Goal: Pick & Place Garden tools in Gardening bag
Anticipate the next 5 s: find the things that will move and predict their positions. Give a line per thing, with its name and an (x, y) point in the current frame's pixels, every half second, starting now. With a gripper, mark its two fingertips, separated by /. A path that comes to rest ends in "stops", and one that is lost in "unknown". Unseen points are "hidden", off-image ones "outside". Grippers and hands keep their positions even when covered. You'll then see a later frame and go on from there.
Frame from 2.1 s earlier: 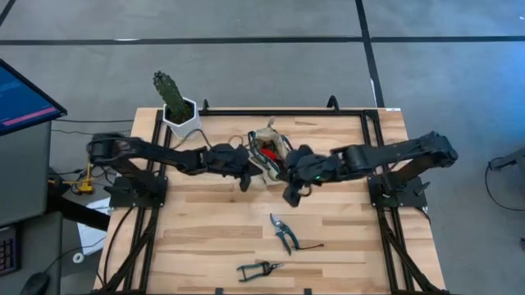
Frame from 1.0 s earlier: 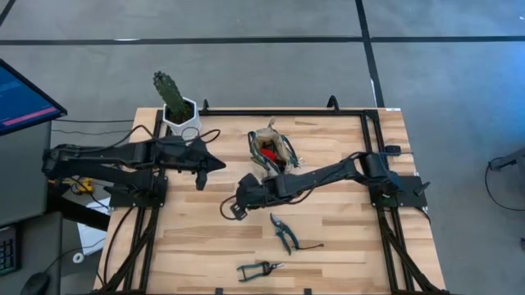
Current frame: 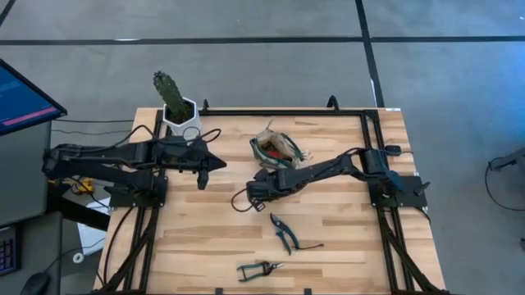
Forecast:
robot's left gripper: (226, 164)/(226, 164) (226, 164)/(226, 164) (226, 163)/(226, 163) (226, 163)/(226, 163) (226, 163)/(226, 163) (226, 163)/(226, 163) (227, 167)/(227, 167) (228, 183)/(228, 183) (224, 196)/(224, 196) (220, 207)/(220, 207) (218, 210)/(218, 210)
robot's right gripper: (268, 191)/(268, 191) (277, 190)/(277, 190) (283, 179)/(283, 179) (281, 174)/(281, 174) (281, 176)/(281, 176) (285, 172)/(285, 172) (298, 187)/(298, 187) (300, 199)/(300, 199) (297, 201)/(297, 201) (283, 218)/(283, 218) (291, 221)/(291, 221)

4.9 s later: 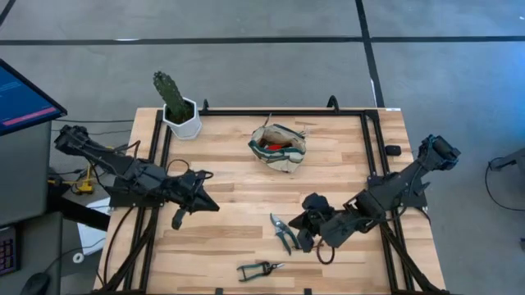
teal pruning shears with wrist strap: (285, 234) (285, 234) (285, 234) (285, 234) (285, 234) (285, 234) (285, 234) (283, 235) (283, 235) (281, 235) (278, 224)
robot's right gripper: (289, 223)/(289, 223) (295, 214)/(295, 214) (292, 216)/(292, 216) (291, 233)/(291, 233) (290, 237)/(292, 235) (288, 240)/(294, 235) (290, 243)/(294, 240) (291, 241)/(293, 240) (292, 241)/(294, 239) (292, 240)/(294, 238) (289, 228)/(291, 226)

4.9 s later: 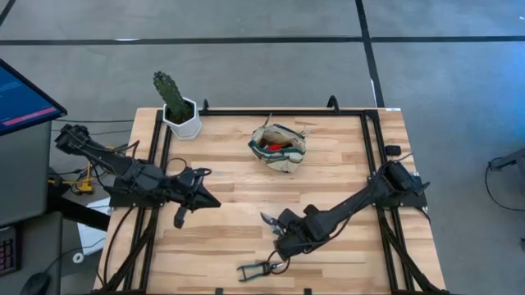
teal pruning shears with wrist strap: (280, 228) (272, 207) (275, 177) (274, 164) (273, 157) (274, 159) (276, 162) stops
robot's left gripper: (220, 204)/(220, 205) (221, 202)/(221, 202) (228, 178)/(228, 178) (236, 161)/(237, 163) (252, 149)/(252, 152) (256, 155)/(256, 157) (258, 156)/(259, 159) (272, 162)/(272, 166) (270, 169)/(271, 172) stops
robot's right gripper: (291, 231)/(292, 229) (285, 210)/(286, 208) (288, 180)/(290, 178) (290, 159)/(291, 157) (291, 149)/(292, 147) (291, 153)/(291, 150) (290, 156)/(290, 153) (293, 160)/(292, 158) stops

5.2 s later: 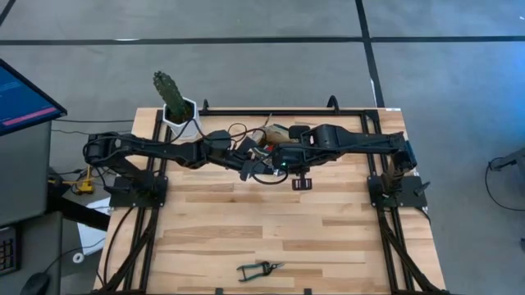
teal pruning shears with wrist strap: (280, 164) (280, 164) (280, 164) (281, 162) (282, 156) (278, 149) (274, 142) stops
robot's left gripper: (273, 171)/(273, 172) (273, 171)/(273, 171) (273, 171)/(273, 172) (273, 171)/(273, 172) (275, 162)/(275, 163) (263, 149)/(262, 150) stops
robot's right gripper: (292, 161)/(292, 158) (292, 161)/(292, 158) (292, 162)/(292, 158) (287, 153)/(288, 148) (314, 145)/(315, 141) (321, 157)/(321, 157) (301, 187)/(301, 186) (299, 166)/(299, 166) (286, 160)/(286, 160) (281, 156)/(283, 147) (276, 149)/(279, 139)

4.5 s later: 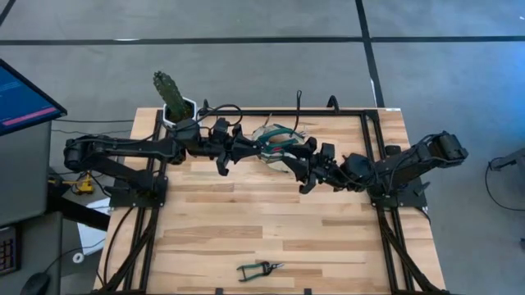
teal pruning shears with wrist strap: (273, 141) (273, 141) (273, 141) (273, 141) (273, 140) (273, 140) (272, 143) (268, 151) (271, 152) (275, 150) (276, 150)
robot's left gripper: (262, 149)/(261, 150) (262, 148)/(261, 150) (262, 147)/(261, 148) (262, 147)/(261, 148) (262, 147)/(261, 149) (262, 147)/(261, 149) (246, 134)/(244, 138) (219, 134)/(217, 138) (222, 139)/(221, 143) stops
robot's right gripper: (281, 156)/(283, 147) (276, 149)/(279, 139) (275, 144)/(277, 136) (264, 146)/(266, 140) (268, 142)/(269, 139) (267, 143)/(268, 141) (268, 144)/(269, 141) (259, 158)/(260, 155) (270, 152)/(271, 150) (279, 148)/(279, 145) (272, 147)/(271, 145)

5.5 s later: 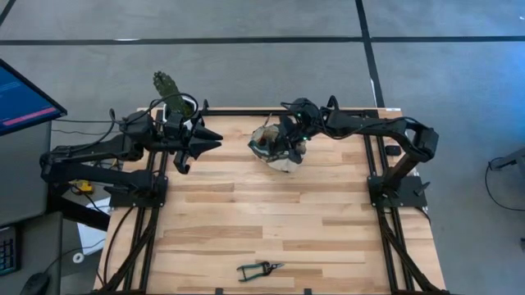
robot's left gripper: (223, 138)/(222, 142) (223, 138)/(222, 143) (223, 138)/(222, 143) (223, 138)/(222, 143) (223, 138)/(222, 143) (224, 139)/(222, 144) (224, 139)/(223, 144) (224, 139)/(223, 144) (224, 139)/(223, 144) (224, 139)/(223, 144) (221, 165)/(218, 170)
robot's right gripper: (271, 150)/(270, 148) (274, 153)/(274, 150) (273, 157)/(273, 155) (274, 157)/(273, 151) (269, 150)/(268, 139) (272, 134)/(272, 123) (286, 136)/(286, 127) (302, 131)/(301, 130) (313, 145)/(313, 145) (302, 172)/(302, 172) (282, 187)/(282, 187)

